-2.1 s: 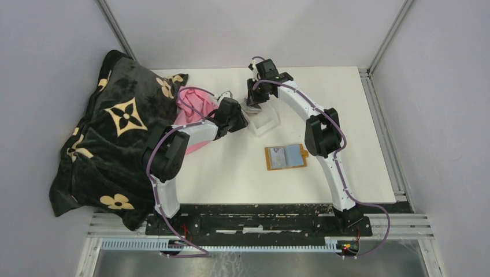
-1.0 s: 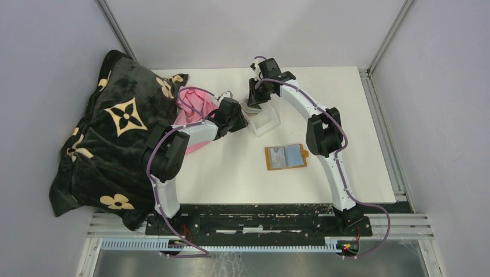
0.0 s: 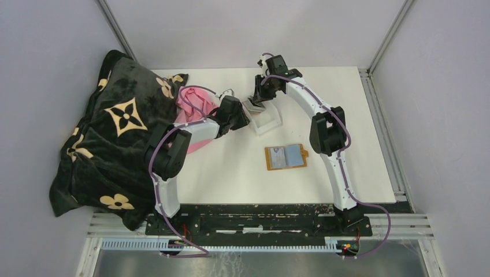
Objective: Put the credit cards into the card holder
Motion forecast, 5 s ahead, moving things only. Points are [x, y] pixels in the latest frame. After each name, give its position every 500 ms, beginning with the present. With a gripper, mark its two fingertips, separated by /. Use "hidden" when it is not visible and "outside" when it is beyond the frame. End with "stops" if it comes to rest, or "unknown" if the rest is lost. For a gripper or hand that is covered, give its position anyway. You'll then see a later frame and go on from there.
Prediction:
black credit card: [256, 104] [256, 103] [256, 103] [253, 103] [257, 99] [261, 99] [265, 108] [268, 123] [268, 136] [265, 139] [266, 140]
robot's left gripper: [244, 123]/[249, 121] [244, 123]/[249, 121] [245, 123]/[250, 121] [245, 124]/[250, 122] [244, 125]/[248, 123] [243, 122]/[247, 121] [245, 115]/[250, 114] [254, 118]/[260, 118] [259, 131]/[263, 132] [262, 135]/[264, 136] [264, 138]/[264, 138]
robot's right gripper: [254, 101]/[257, 101] [255, 99]/[259, 100] [254, 99]/[254, 99] [248, 100]/[248, 100] [259, 97]/[259, 97] [263, 95]/[263, 95] [268, 98]/[268, 98] [276, 122]/[276, 122] [276, 132]/[276, 132] [273, 131]/[273, 131] [274, 128]/[274, 128]

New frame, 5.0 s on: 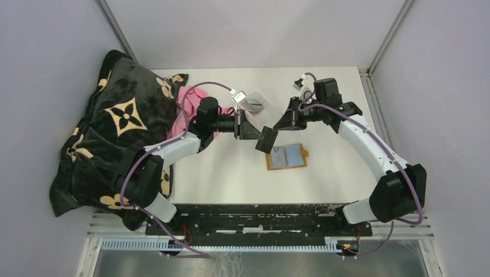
black credit card: [266, 140] [273, 148] [278, 153] [281, 152] [282, 152] [282, 153] [281, 154] [280, 155] [283, 157] stops
robot's left gripper: [264, 138]/[264, 138] [262, 143]/[262, 143] [275, 152]/[275, 152] [279, 151]/[279, 151] [281, 151]/[281, 151] [280, 152]/[280, 152] [279, 152]/[279, 152] [278, 153]/[278, 153] [282, 156]/[282, 156] stops
robot's right gripper: [274, 128]/[274, 128] [279, 126]/[286, 128] [304, 140]/[312, 141] [310, 149]/[313, 150] [308, 151]/[310, 151] [307, 152]/[309, 153] stops

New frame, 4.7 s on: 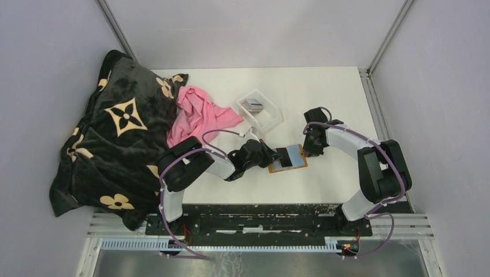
orange card holder: [287, 158] [287, 158] [287, 158] [285, 159] [283, 160] [278, 161] [272, 161] stops
robot's left gripper: [281, 155]/[281, 155] [283, 155]/[283, 155] [286, 156]/[286, 156] [290, 157]/[292, 156] [289, 158]/[294, 156] [281, 159]/[290, 157] [274, 159]/[284, 158] [273, 159]/[279, 159] [274, 159]/[278, 159] [270, 159]/[278, 158] [267, 149]/[278, 148]
robot's right gripper: [306, 154]/[308, 155] [305, 155]/[308, 156] [305, 155]/[308, 156] [305, 155]/[308, 156] [305, 154]/[309, 155] [303, 149]/[311, 152] [302, 158]/[311, 160] [295, 162]/[304, 164] [294, 164]/[303, 165] [293, 163]/[302, 164] [290, 163]/[301, 163]

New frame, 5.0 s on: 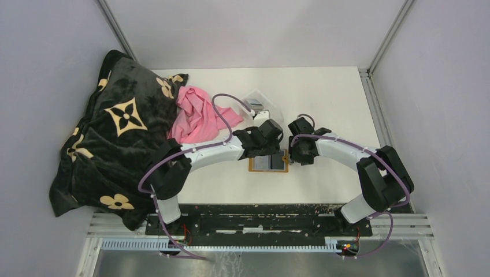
orange card holder: [269, 161] [269, 161] [269, 161] [271, 161] [275, 160] [277, 159] [276, 159] [275, 160] [277, 159] [280, 158] [282, 158]
robot's left gripper: [267, 149]/[277, 148] [238, 160]/[249, 158] [244, 160]/[253, 157] [250, 161]/[259, 158] [251, 161]/[260, 158] [252, 161]/[261, 158] [253, 161]/[261, 158] [254, 162]/[262, 159] [258, 157]/[266, 154] [269, 151]/[276, 147] [280, 156]/[288, 152]
robot's right gripper: [290, 163]/[301, 163] [289, 160]/[301, 160] [287, 161]/[299, 161] [280, 155]/[293, 155] [286, 156]/[298, 155] [294, 155]/[299, 154] [294, 153]/[299, 152] [289, 152]/[294, 152] [289, 154]/[293, 154] [287, 155]/[291, 155] [292, 160]/[295, 161]

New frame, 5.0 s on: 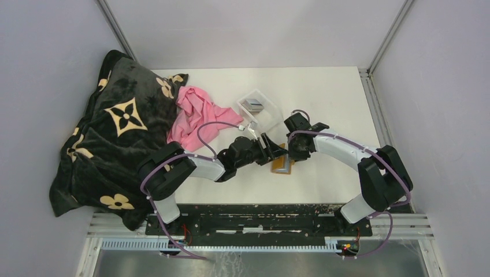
robot's left gripper: [279, 155]/[287, 151] [282, 159]/[289, 155] [289, 160]/[296, 156] [290, 165]/[296, 160] [286, 166]/[292, 161] [284, 166]/[290, 161] [282, 167]/[287, 161] [281, 167]/[286, 161] [281, 167]/[287, 161] [278, 167]/[284, 161] [265, 166]/[273, 162]
robot's right gripper: [291, 160]/[294, 160] [297, 161]/[300, 162] [297, 162]/[301, 163] [299, 161]/[303, 163] [299, 160]/[304, 162] [299, 155]/[305, 158] [299, 151]/[307, 154] [308, 156]/[309, 156] [304, 164]/[304, 164] [299, 161]/[299, 161] [294, 156]/[294, 156]

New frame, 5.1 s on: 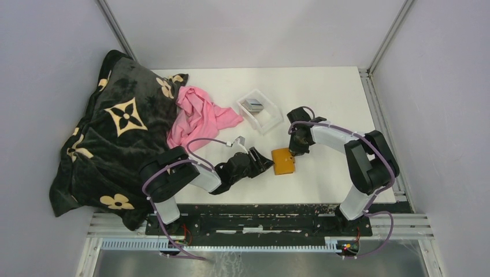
robot's right gripper: [292, 155]/[293, 155] [284, 152]/[287, 152] [285, 143]/[295, 143] [284, 145]/[293, 143] [282, 150]/[290, 148] [283, 153]/[291, 150] [285, 153]/[291, 151] stops

